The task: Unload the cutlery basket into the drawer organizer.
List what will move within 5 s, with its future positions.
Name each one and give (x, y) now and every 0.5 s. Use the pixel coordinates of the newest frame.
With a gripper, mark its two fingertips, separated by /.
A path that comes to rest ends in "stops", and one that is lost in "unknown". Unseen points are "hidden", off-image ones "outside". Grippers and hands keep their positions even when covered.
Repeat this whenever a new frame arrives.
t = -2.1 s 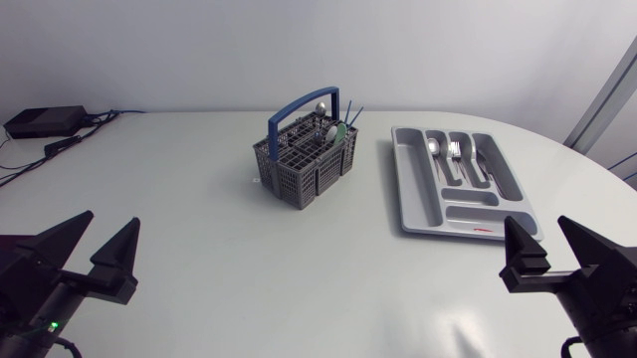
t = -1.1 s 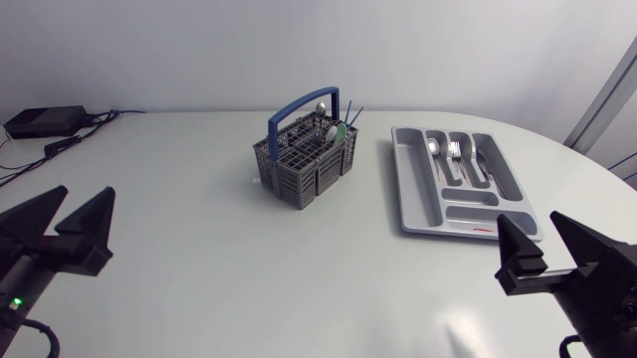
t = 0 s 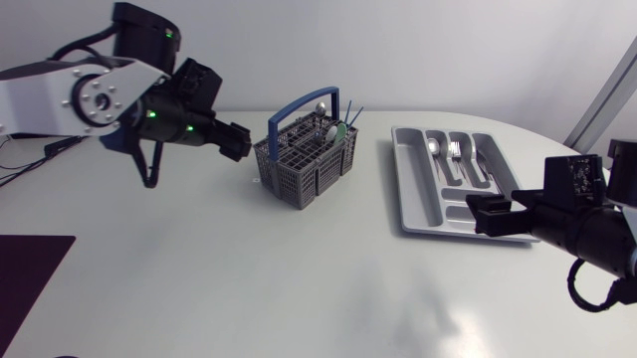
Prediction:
grey cutlery basket with blue handle: (307, 155) (307, 155) (304, 155) (290, 184) (279, 216) (276, 218) (276, 218) (276, 221) (276, 224) (277, 228) (283, 232)
small metal spoon: (320, 119) (320, 119) (320, 119) (308, 142) (306, 168) (305, 169) (306, 171) (313, 178) (320, 185) (329, 193) (345, 203)
blue chopstick: (346, 129) (346, 129) (345, 129) (333, 157) (332, 190) (328, 192) (329, 194) (329, 205) (329, 216) (330, 229) (334, 246)
blue chopstick: (344, 126) (344, 126) (343, 126) (329, 152) (328, 188) (326, 190) (327, 192) (327, 202) (328, 213) (330, 225) (335, 240)
robot's left gripper: (214, 139)/(249, 156) (263, 144)/(283, 155) (269, 148)/(278, 152) (245, 184)/(251, 188) (221, 203)/(231, 214) (215, 209)/(233, 230) (213, 213)/(230, 233) (218, 204)/(235, 224) (215, 201)/(232, 222) (232, 193)/(247, 214) (236, 200)/(253, 226)
robot's right gripper: (458, 195)/(506, 191) (450, 209)/(493, 195) (435, 188)/(475, 169) (397, 175)/(430, 158) (357, 162)/(387, 147) (319, 123)/(336, 117) (311, 152)/(318, 150) (318, 170)/(325, 166) (297, 166)/(304, 164) (322, 191)/(329, 188) (340, 187)/(349, 183)

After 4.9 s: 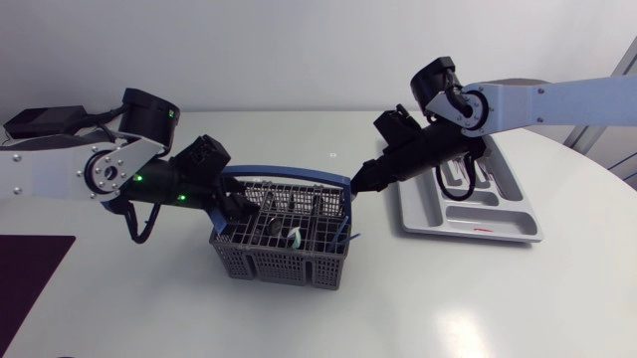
small metal spoon: (345, 203) (342, 205) (342, 205) (343, 204) (341, 196) (341, 196) (341, 196) (341, 196) (341, 196) (341, 196) (344, 182)
blue chopstick: (332, 246) (340, 247) (340, 247) (343, 245) (344, 234) stops
robot's left gripper: (240, 200)/(256, 224) (216, 191)/(239, 229) (160, 210)/(187, 250) (198, 240)/(216, 276) (204, 232)/(223, 266) (201, 227)/(221, 260) (188, 218)/(210, 251) (186, 214)/(208, 250) (188, 215)/(209, 251) stops
robot's right gripper: (340, 190)/(347, 186) (348, 168)/(370, 156) (376, 216)/(400, 197) (354, 238)/(363, 229) (348, 223)/(355, 217) (353, 223)/(366, 214) (354, 162)/(375, 154) (337, 182)/(353, 177) (334, 184)/(342, 182) (333, 186)/(334, 186) (334, 173)/(335, 173)

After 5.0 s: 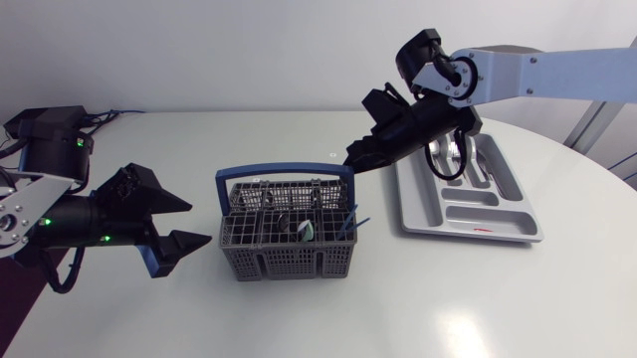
small metal spoon: (344, 182) (351, 175) (379, 177) (440, 192) (489, 205) (490, 212) (487, 224) (486, 227) hidden hidden hidden
robot's left gripper: (189, 219)/(210, 256) (189, 218)/(210, 256) (191, 217)/(212, 256) (188, 216)/(209, 256) (193, 219)/(214, 261) (193, 220)/(213, 263) (193, 221)/(213, 264) (197, 223)/(215, 271) (215, 219)/(232, 272) stops
robot's right gripper: (334, 173)/(335, 173) (338, 163)/(338, 163) (349, 144)/(350, 144) (426, 128)/(426, 128) (483, 196)/(484, 196) (491, 208)/(492, 208) (453, 213)/(473, 209) (426, 192)/(454, 182) (390, 214)/(415, 195) (354, 226)/(373, 206) (350, 222)/(361, 210)

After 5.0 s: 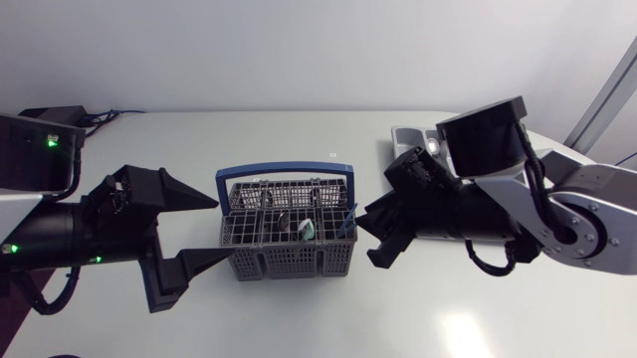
blue chopstick: (342, 232) (342, 232) (353, 229) (390, 214) (428, 200) (443, 185) (427, 171) (420, 166) (426, 175) (438, 177) (444, 188)
robot's right gripper: (350, 222)/(361, 210) (353, 222)/(354, 220) (369, 219)/(369, 218) (413, 180)/(413, 180) (463, 160)/(464, 159) (448, 164)/(449, 164) (426, 148)/(426, 148) (422, 136)/(423, 136) (436, 159)/(436, 159) (451, 157)/(451, 157) (458, 165)/(458, 165)

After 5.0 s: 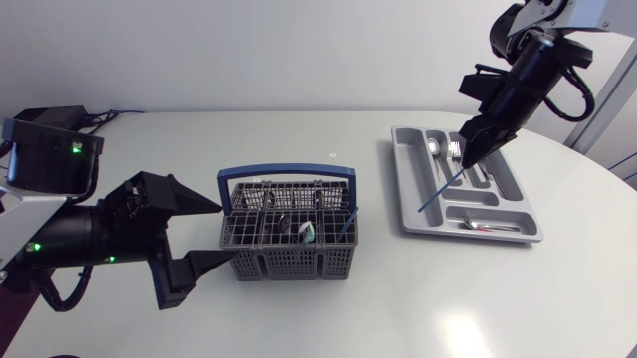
blue chopstick: (444, 188) (440, 177) (424, 172) (419, 174) (422, 172) (427, 175) (435, 177) (447, 164) (451, 136) (447, 134) (442, 138)
robot's left gripper: (218, 221)/(235, 271) (297, 160)/(315, 227) (357, 176)/(371, 238) (384, 175)/(396, 223) (391, 185)/(397, 207) (396, 195)/(399, 207) (399, 199)/(401, 207) (401, 200)/(403, 207) (412, 185)/(416, 189) (417, 187)/(421, 191) (417, 186)/(421, 191)
robot's right gripper: (458, 165)/(458, 165) (465, 155)/(466, 155) (458, 153)/(458, 153) (452, 155)/(452, 155) (457, 155)/(457, 155) (460, 158)/(460, 158) (461, 157)/(464, 155) (471, 126)/(488, 117) (458, 149)/(483, 139) (418, 151)/(435, 147) (421, 149)/(423, 149)

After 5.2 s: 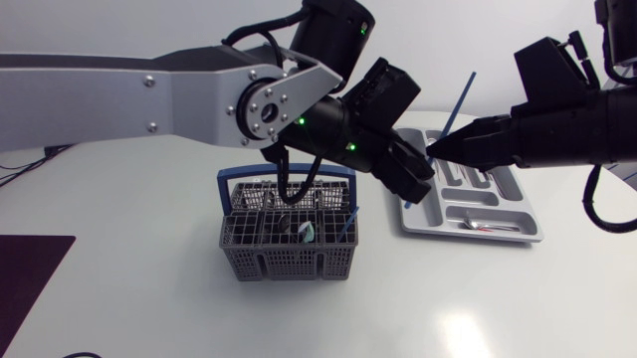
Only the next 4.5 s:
blue chopstick: (440, 139) (465, 147) (445, 163) (434, 173) (422, 182) (411, 192) stops
blue chopstick: (343, 232) (343, 232) (343, 232) (343, 232) (343, 232) (343, 232) (343, 227) (342, 223) (342, 213) (349, 183)
robot's left gripper: (410, 177)/(424, 190) (361, 97)/(400, 134) (332, 199)/(338, 262) (332, 203)/(336, 260) (337, 211)/(340, 261) (342, 219)/(345, 254) (341, 221)/(343, 231) (344, 224)/(344, 228) (344, 210)/(345, 213) (342, 182)/(344, 186)
robot's right gripper: (420, 149)/(421, 149) (453, 147)/(454, 147) (434, 164)/(434, 164) (412, 175)/(413, 175) (403, 177)/(419, 180) (398, 185)/(425, 183) (397, 208)/(425, 203) (398, 209)/(426, 203) (398, 218)/(427, 208) (391, 207)/(420, 178)

